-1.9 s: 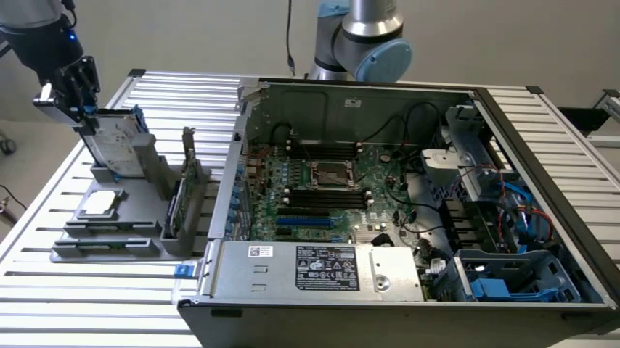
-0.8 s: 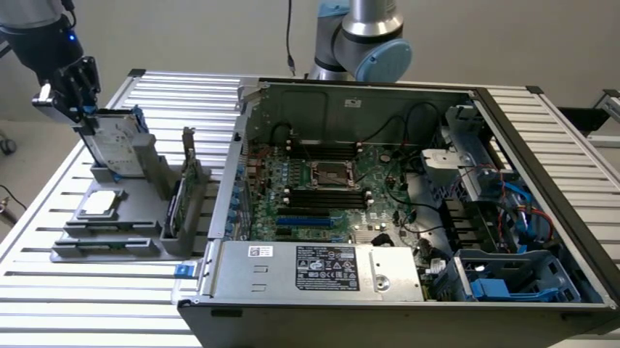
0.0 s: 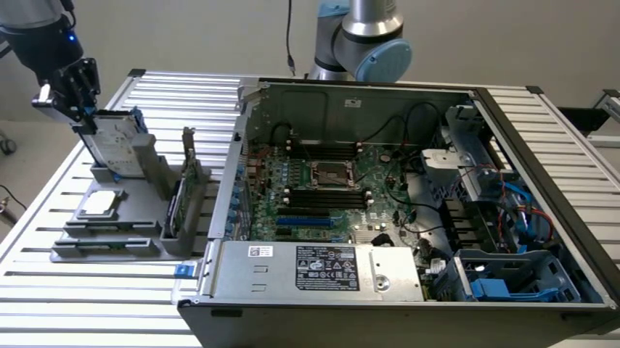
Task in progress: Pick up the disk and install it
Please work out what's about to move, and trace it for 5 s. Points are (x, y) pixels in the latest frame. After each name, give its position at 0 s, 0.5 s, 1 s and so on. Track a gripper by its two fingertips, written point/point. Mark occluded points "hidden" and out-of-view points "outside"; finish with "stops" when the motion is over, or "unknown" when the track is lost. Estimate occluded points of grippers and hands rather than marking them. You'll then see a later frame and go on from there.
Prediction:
hard disk in blue caddy: (119, 145) (119, 145) (118, 145) (118, 145) (118, 144) (116, 141) (113, 136) (109, 127) (105, 117) (101, 106) (103, 95)
gripper: (97, 126)/(92, 135) (97, 127)/(92, 135) (97, 127)/(92, 135) (97, 127)/(92, 135) (97, 126)/(91, 134) (95, 122)/(89, 131) (92, 117)/(86, 125) (87, 108)/(81, 116) (82, 96)/(75, 105) (76, 84)/(69, 92) (77, 71)/(69, 79)

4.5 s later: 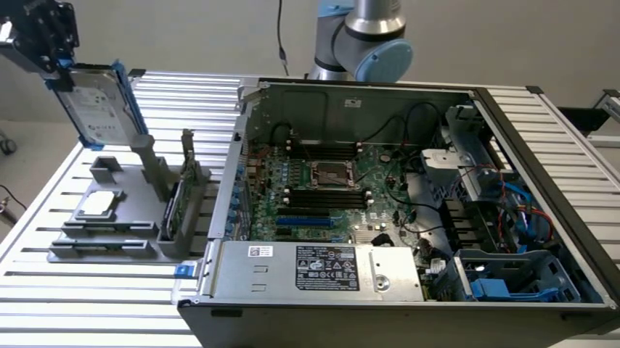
hard disk in blue caddy: (101, 106) (103, 95) (109, 82) (117, 70) (125, 57) (138, 49) (153, 45) (168, 40) (185, 41) (201, 43) (218, 45)
gripper: (76, 84)/(69, 92) (77, 71)/(69, 79) (84, 58)/(77, 66) (93, 45)/(86, 53) (103, 30)/(95, 38) (113, 17)/(106, 25) (128, 9)/(121, 17) (145, 7)/(139, 14) (161, 7)/(156, 15) (177, 9)/(172, 17) (195, 11)/(191, 20)

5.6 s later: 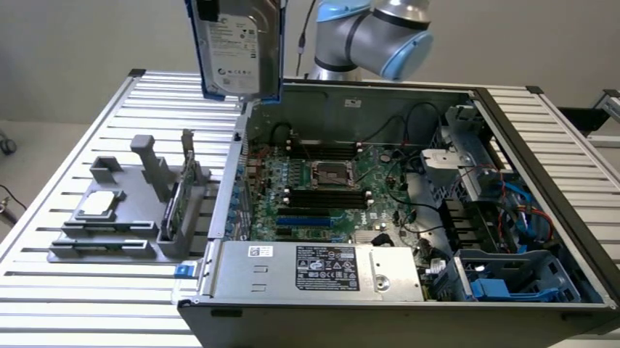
hard disk in blue caddy: (237, 48) (252, 52) (266, 55) (281, 58) (296, 62) (311, 67) (326, 72) (340, 78) (354, 85) (368, 92) (384, 99)
gripper: (216, 15)/(212, 24) (230, 19)/(227, 29) (243, 24)/(241, 33) (258, 29)/(256, 39) (272, 34)/(271, 44) (287, 39)/(287, 49) (302, 44)/(302, 55) (315, 50)/(316, 62) (328, 56)/(330, 68) (342, 63)/(344, 76) (356, 70)/(359, 83)

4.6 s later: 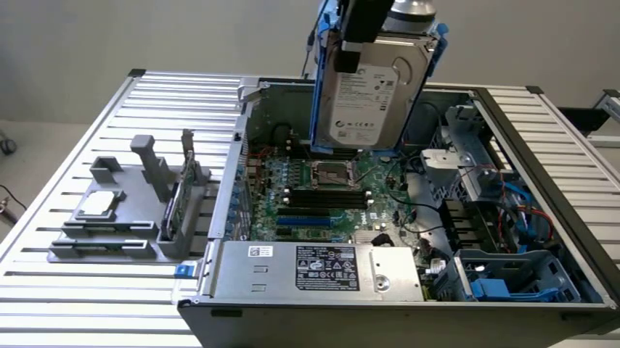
hard disk in blue caddy: (371, 94) (387, 101) (403, 108) (419, 116) (437, 125) (455, 134) (472, 144) (490, 153) (503, 168) (515, 185) (527, 202)
gripper: (345, 64)/(347, 77) (360, 71)/(362, 85) (375, 79)/(378, 93) (391, 87)/(395, 102) (408, 95)/(413, 111) (426, 103)/(432, 120) (444, 113)/(451, 130) (461, 124)/(470, 143) (472, 140)/(481, 161) (480, 159)/(490, 182) (495, 174)/(507, 198)

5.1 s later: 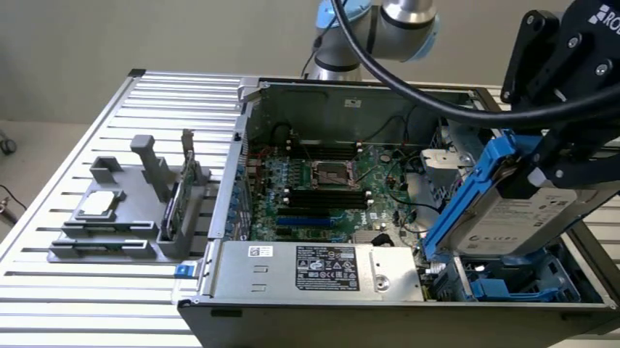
hard disk in blue caddy: (530, 205) (540, 211) (550, 217) (549, 222) (545, 226) (548, 228) (550, 230) (551, 232) (551, 234) (550, 239) (547, 242)
gripper: (501, 177)/(513, 200) (528, 181)/(542, 206) (546, 184)/(560, 208) (541, 189)/(554, 213) (543, 192)/(556, 216) (547, 194)/(560, 218) (547, 195)/(560, 218) (547, 196)/(560, 220) (547, 199)/(559, 222) (546, 204)/(559, 228) (546, 207)/(558, 231)

